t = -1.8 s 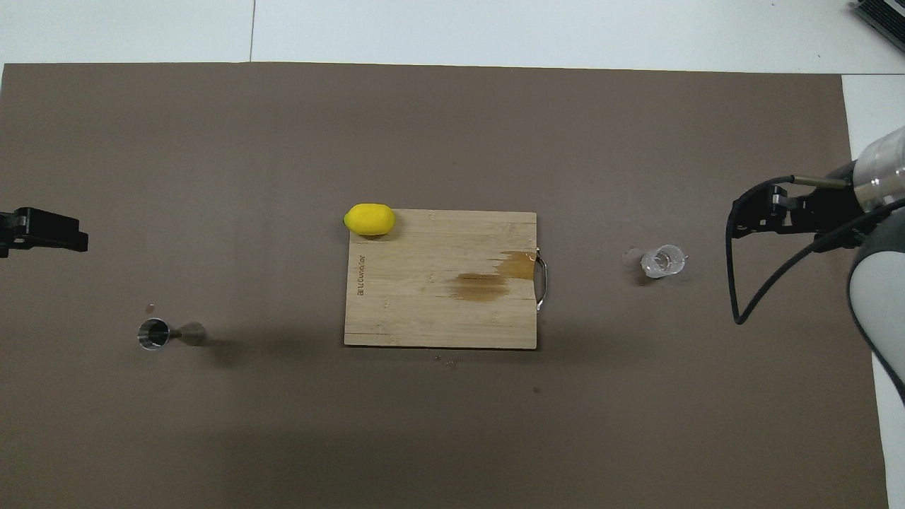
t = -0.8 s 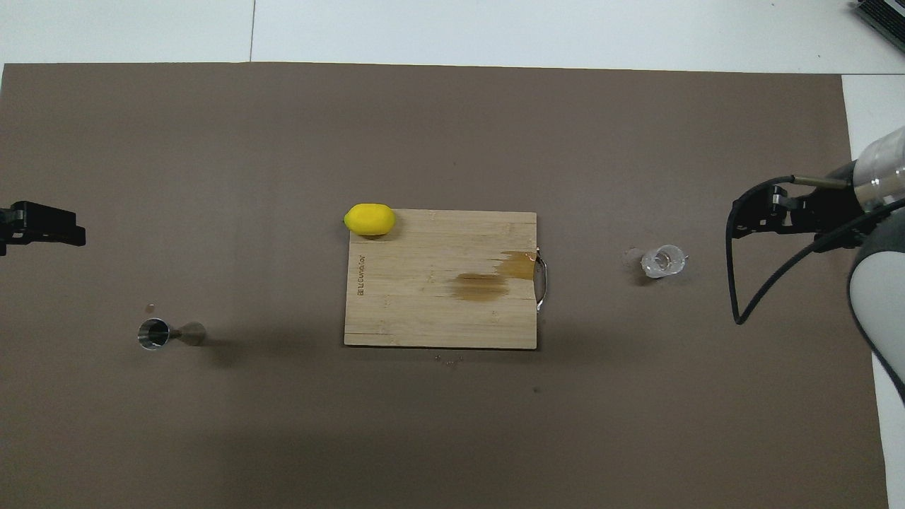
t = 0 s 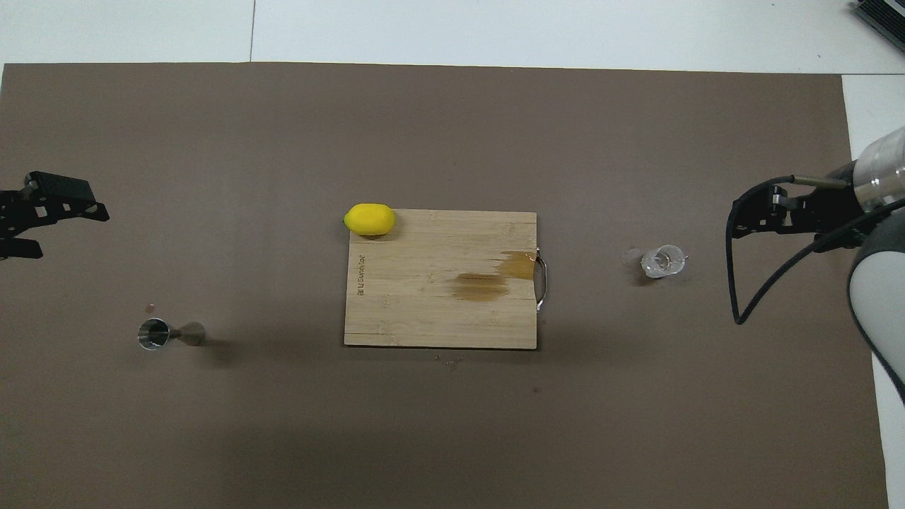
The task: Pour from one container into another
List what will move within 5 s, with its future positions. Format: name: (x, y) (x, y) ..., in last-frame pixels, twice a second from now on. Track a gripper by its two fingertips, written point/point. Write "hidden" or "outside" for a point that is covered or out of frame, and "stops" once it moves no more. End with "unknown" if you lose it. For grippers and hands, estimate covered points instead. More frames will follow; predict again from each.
robot's left gripper: (97, 211)/(35, 247) (110, 212)/(47, 246) (130, 222)/(65, 246) (62, 267)/(24, 267) (26, 311)/(22, 286) (42, 356)/(54, 310) (112, 348)/(126, 294) (138, 346)/(148, 291) (143, 352)/(150, 295) (150, 365)/(159, 308) (150, 365)/(159, 310)

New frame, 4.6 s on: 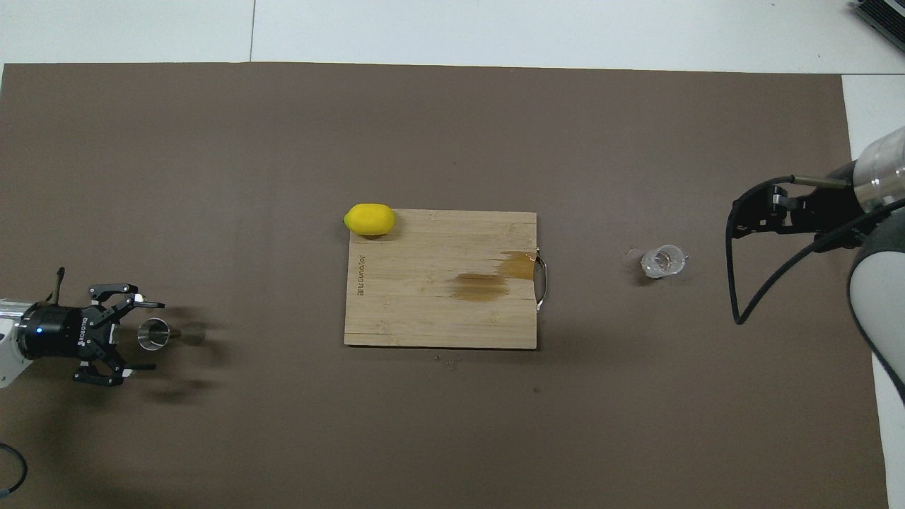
metal jigger: (171, 334) (171, 334) (171, 334) (171, 334) (178, 329) (212, 313) (275, 290) (328, 281) (408, 276) (474, 277) (491, 284)
robot's left gripper: (149, 366)/(158, 309) (152, 362)/(161, 313) (157, 355)/(162, 319) (158, 352)/(163, 321) (163, 346)/(169, 316) (189, 332)/(195, 300) (267, 304)/(274, 272) (355, 291)/(359, 259) (463, 285)/(459, 254) (506, 296)/(498, 266) (502, 294)/(494, 265)

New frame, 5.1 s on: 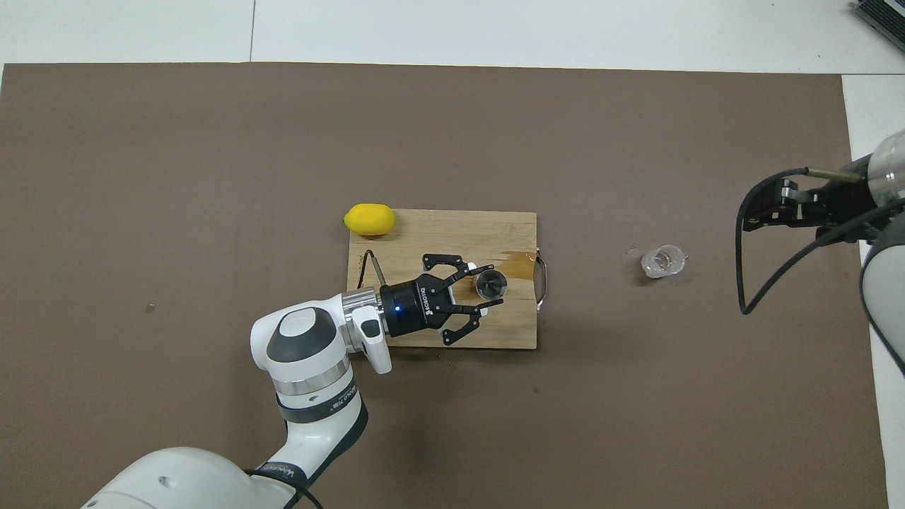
small clear glass: (663, 262) (663, 262) (663, 262) (663, 262) (662, 262) (660, 263) (658, 263) (658, 263) (655, 261) (652, 258) (638, 246)
robot's left gripper: (501, 295)/(493, 266) (499, 297)/(489, 266) (485, 308)/(468, 256) (427, 328)/(415, 275) (334, 344)/(333, 290) (232, 349)/(244, 293) (154, 329)/(177, 273) (75, 301)/(97, 241) (34, 298)/(44, 241) outside outside
robot's right gripper: (818, 237)/(749, 223) (779, 252)/(732, 208) (765, 264)/(740, 212) (732, 263)/(715, 215) (700, 277)/(686, 236) (677, 289)/(665, 251) (668, 283)/(658, 247) (658, 275)/(648, 238) (655, 274)/(645, 239) (651, 270)/(644, 245) (637, 260)/(630, 233)

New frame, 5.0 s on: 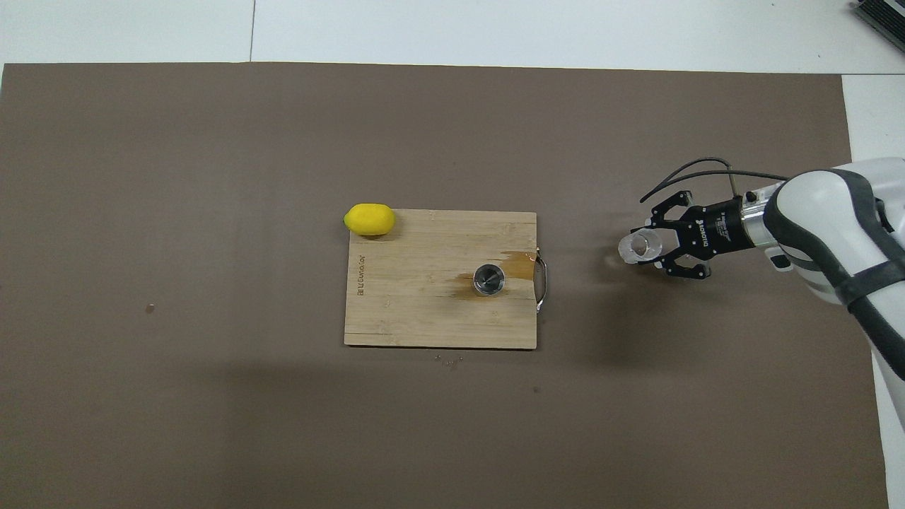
small clear glass: (639, 246) (592, 242) (544, 244) (525, 250) (516, 252) hidden hidden hidden (527, 256) (527, 260) (522, 261)
robot's left gripper: outside outside outside (6, 247)/outside (14, 243)/outside stops
robot's right gripper: (639, 260)/(632, 234) (581, 259)/(573, 231) (550, 258)/(542, 228) (536, 262)/(528, 232) (526, 264)/(514, 235) (527, 262)/(514, 234) (529, 263)/(513, 236) (536, 264)/(518, 239) (535, 270)/(515, 247) (537, 271)/(516, 248) (529, 273)/(507, 251)

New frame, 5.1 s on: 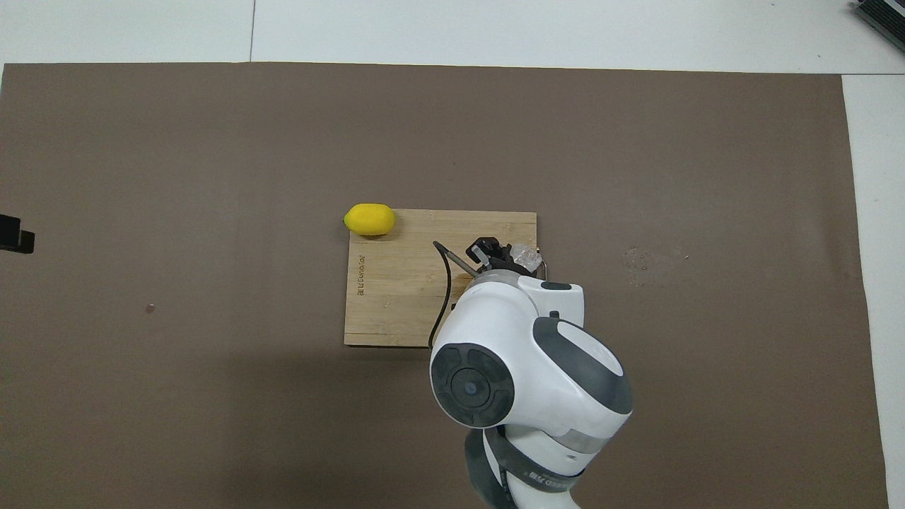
small clear glass: (520, 262) (519, 256) hidden hidden (519, 257) (533, 256) (580, 254) (659, 250) (689, 257) (709, 265) (711, 267)
robot's left gripper: (20, 242)/outside (18, 231)/outside (35, 229)/outside (40, 218)/outside stops
robot's right gripper: (529, 272)/(507, 250) (523, 268)/(503, 244) (525, 265)/(508, 238) (522, 272)/(510, 243) (530, 269)/(521, 239) (545, 272)/(537, 243) (609, 264)/(604, 236) (661, 265)/(658, 239) (690, 271)/(687, 245) (708, 278)/(705, 250) (725, 290)/(723, 241)

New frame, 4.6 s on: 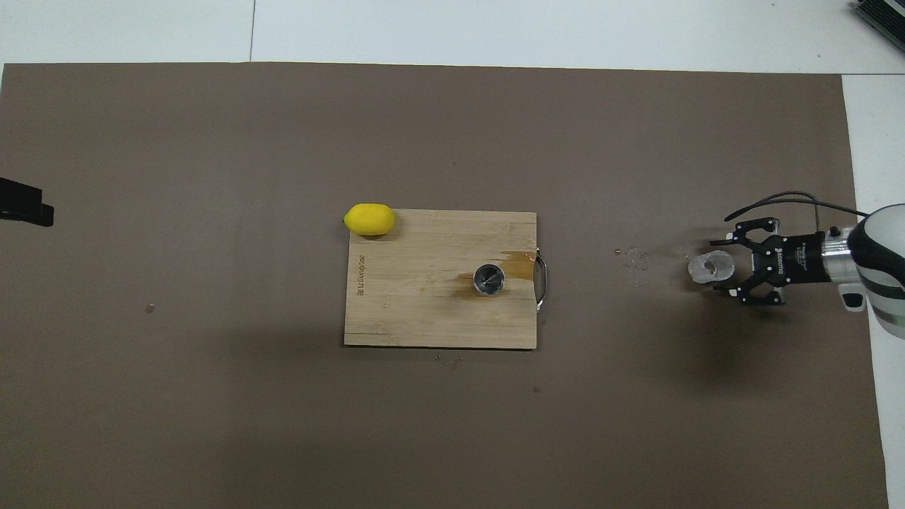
robot's right gripper: (712, 283)/(710, 247) (738, 290)/(735, 241) (781, 291)/(761, 242) (755, 286)/(707, 256) (760, 247)/(700, 228) (803, 228)/(728, 214) (802, 245)/(726, 235) (802, 246)/(726, 235) (810, 246)/(734, 235) (823, 247)/(745, 236) (822, 254)/(746, 242)

